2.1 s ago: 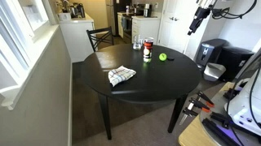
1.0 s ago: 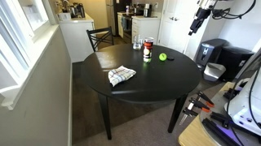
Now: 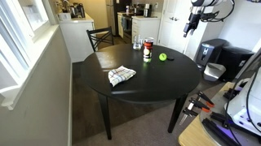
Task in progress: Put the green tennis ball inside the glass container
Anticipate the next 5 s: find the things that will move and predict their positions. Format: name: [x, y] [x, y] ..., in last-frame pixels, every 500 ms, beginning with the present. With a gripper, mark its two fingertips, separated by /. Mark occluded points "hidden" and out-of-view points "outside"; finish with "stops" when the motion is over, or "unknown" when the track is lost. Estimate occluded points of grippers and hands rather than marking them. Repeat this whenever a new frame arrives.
gripper: [191, 35]/[185, 37] [190, 35]/[183, 37] [189, 35]/[183, 37] [189, 35]/[183, 37] [189, 35]/[183, 37] [189, 35]/[183, 37] [189, 35]/[183, 37] [189, 35]/[183, 38] [180, 36]/[174, 38] [169, 38]/[163, 40] [168, 44]/[162, 46]

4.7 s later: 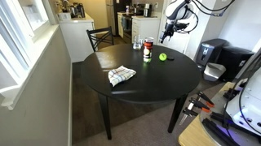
gripper: [168, 41]/[162, 43] [169, 45]/[163, 47] [169, 45]/[163, 47] [168, 50]/[162, 52] [168, 54]/[162, 56] [169, 55]/[163, 57] [168, 55]/[162, 57] [166, 55]/[161, 57] stops

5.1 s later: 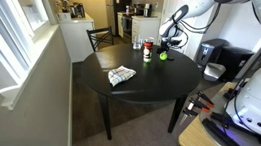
green tennis ball: [164, 56] [163, 56] [163, 56] [164, 49] [161, 42] [156, 35] [149, 30] [147, 32] [148, 34] [151, 34] [152, 34]
gripper: [165, 56]/[159, 57] [163, 57]/[159, 58] [163, 57]/[159, 58] [165, 49]/[161, 51] [163, 41]/[159, 42] [157, 34]/[153, 36] [150, 28]/[146, 29] [146, 32]/[143, 33] [148, 33]/[145, 34] [150, 34]/[147, 35] [152, 34]/[149, 36]

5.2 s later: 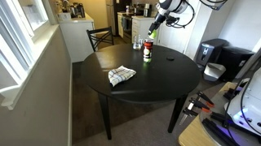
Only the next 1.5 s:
green tennis ball: [153, 34] [152, 35] [151, 36] [150, 40]

